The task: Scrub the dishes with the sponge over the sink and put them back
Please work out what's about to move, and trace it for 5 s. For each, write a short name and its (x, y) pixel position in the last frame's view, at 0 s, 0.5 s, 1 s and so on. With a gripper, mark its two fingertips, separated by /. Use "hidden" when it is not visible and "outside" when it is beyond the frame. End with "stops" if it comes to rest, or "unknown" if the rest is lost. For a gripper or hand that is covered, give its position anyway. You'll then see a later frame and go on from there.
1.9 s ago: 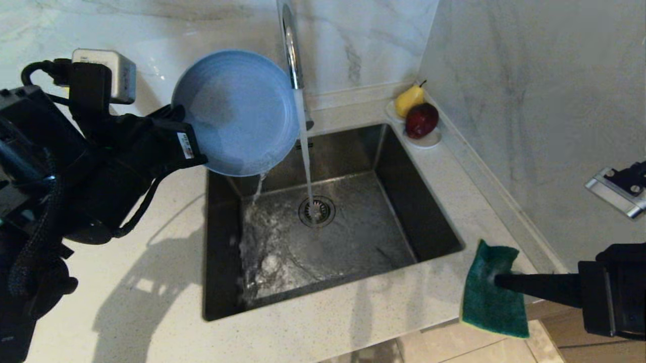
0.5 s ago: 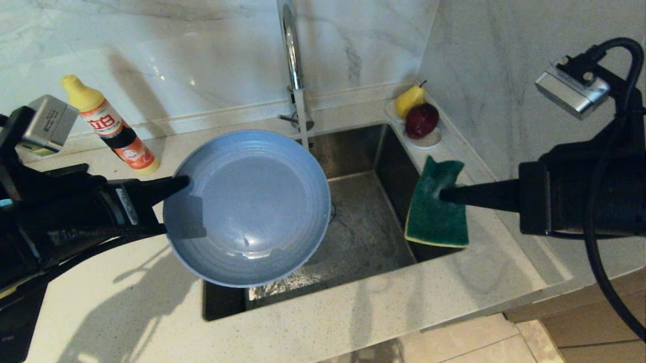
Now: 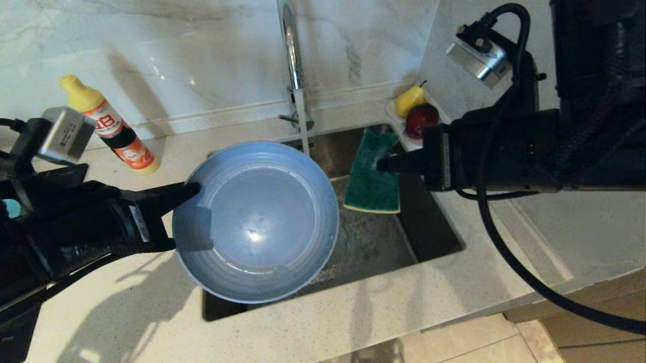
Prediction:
blue plate: (255, 222) (265, 235) (268, 230) (269, 225) (267, 205) (265, 202) (274, 228) (279, 227) (284, 225) (282, 212) (283, 222)
green and yellow sponge: (373, 172) (326, 180) (300, 189) (282, 201) (281, 224) (311, 205) (318, 188) (290, 202) (269, 217) (295, 229) (324, 210)
robot's left gripper: (193, 187)/(194, 187) (207, 200)/(208, 200) (211, 189)/(212, 189) (212, 185)/(212, 185) (206, 168)/(207, 168) (204, 166)/(205, 166) (213, 190)/(214, 190) (223, 201)/(223, 202) (222, 187)/(222, 187) (218, 178)/(219, 178) (219, 181)/(220, 181)
robot's right gripper: (373, 169)/(374, 169) (324, 173)/(325, 173) (295, 189)/(296, 189) (281, 199)/(283, 198) (274, 230)/(276, 230) (307, 206)/(308, 205) (309, 184)/(310, 183) (276, 184)/(278, 184) (263, 220)/(264, 219) (289, 236)/(290, 236) (326, 208)/(327, 208)

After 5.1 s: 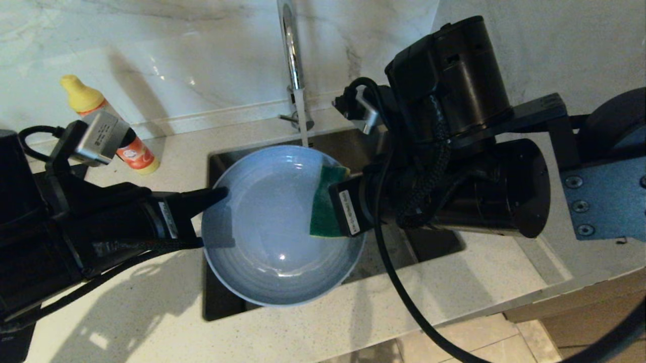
blue plate: (284, 226) (285, 233) (286, 239) (287, 245) (288, 248) (292, 241) (297, 230) (309, 196) (320, 185) (326, 200) (315, 214)
green and yellow sponge: (331, 203) (308, 224) (285, 245) (283, 249) (324, 218) (348, 180) (364, 139) (404, 151) (416, 178) (414, 186) (413, 191)
robot's left gripper: (221, 191)/(221, 191) (229, 219)/(230, 219) (229, 213)/(230, 213) (227, 202)/(227, 202) (227, 208)/(227, 208) (231, 224)/(231, 224) (239, 214)/(240, 214) (260, 191)/(260, 191) (274, 178)/(274, 177) (284, 193)/(284, 193) (276, 208)/(276, 207)
robot's right gripper: (329, 201)/(330, 201) (288, 191)/(290, 191) (253, 235)/(255, 234) (287, 263)/(288, 262) (332, 221)/(334, 220) (334, 181)/(335, 180) (363, 135)/(365, 135) (404, 146)/(405, 146) (420, 179)/(421, 179) (416, 182)/(417, 182) (415, 186)/(416, 186)

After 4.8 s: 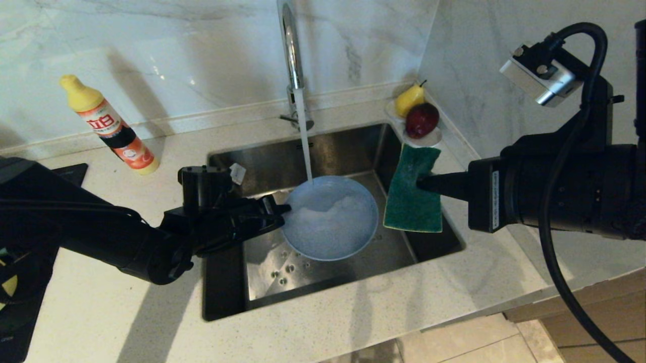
blue plate: (329, 218) (294, 208) (264, 187) (221, 157) (197, 133) (192, 159) (170, 176) (148, 194) (126, 212) (109, 228) (112, 230)
green and yellow sponge: (414, 190) (412, 193) (413, 198) (415, 219) (410, 231) (411, 232) (423, 235) (424, 236) stops
robot's left gripper: (286, 208)/(286, 208) (251, 195)/(252, 195) (222, 173)/(223, 172) (168, 138)/(169, 138) (132, 111)/(133, 111) (134, 142)/(135, 142) (116, 173)/(116, 173) (47, 197)/(48, 197) (33, 232)/(34, 231) (46, 244)/(47, 244) (41, 244)/(64, 224)
robot's right gripper: (415, 185)/(416, 185) (413, 189)/(415, 189) (414, 195)/(415, 194) (415, 216)/(416, 215) (410, 229)/(411, 229) (410, 229)/(411, 229) (424, 232)/(425, 232) stops

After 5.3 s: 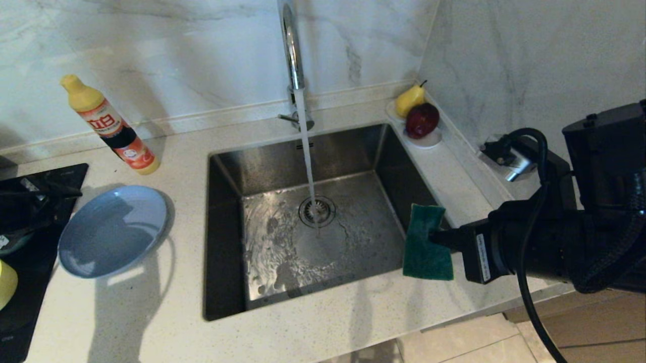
green and yellow sponge: (428, 243) (443, 247) (451, 249) (457, 252) (458, 259) (460, 264) (474, 266) (494, 273) (493, 268) (490, 260) (487, 251)
robot's left gripper: (48, 223)/(78, 194) (82, 175)/(132, 161) (118, 124)/(126, 124) outside outside outside outside stops
robot's right gripper: (428, 240)/(428, 240) (444, 244)/(444, 244) (458, 246)/(459, 246) (458, 247)/(459, 247) (458, 257)/(459, 257) (459, 262)/(460, 262) (476, 256)/(477, 256) (495, 271)/(497, 270) (491, 266)/(492, 266) (487, 249)/(488, 249) (489, 241)/(490, 240)

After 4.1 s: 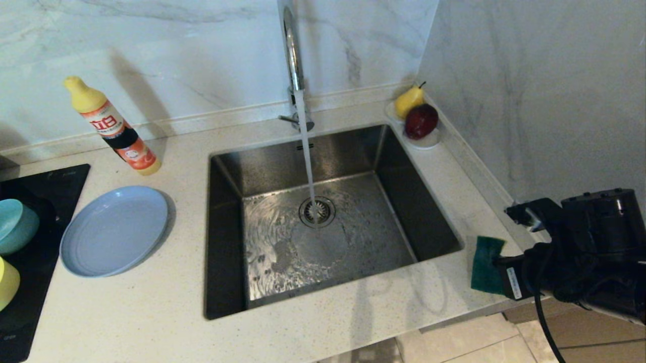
green and yellow sponge: (492, 266) (489, 258) (487, 249) (484, 241) (484, 237) stops
robot's right gripper: (490, 262)/(491, 262) (488, 245)/(489, 245) (488, 240)/(489, 240) (482, 238)/(483, 238) (481, 235)/(482, 234) (468, 237)/(491, 220) (466, 226)/(502, 202) (489, 214)/(494, 212) (520, 221)/(521, 221) (579, 291)/(580, 290) outside

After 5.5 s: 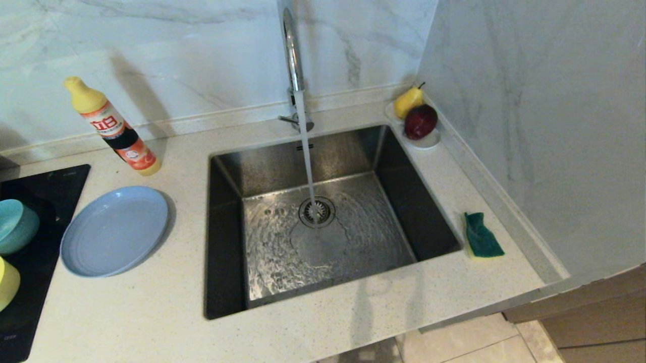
robot's left gripper: outside outside outside outside outside (188, 152)/(189, 151) (258, 177)/(259, 176) (270, 167)/(270, 167) (272, 144)/(272, 144) (274, 140)/(275, 139) (279, 135)/(279, 134)

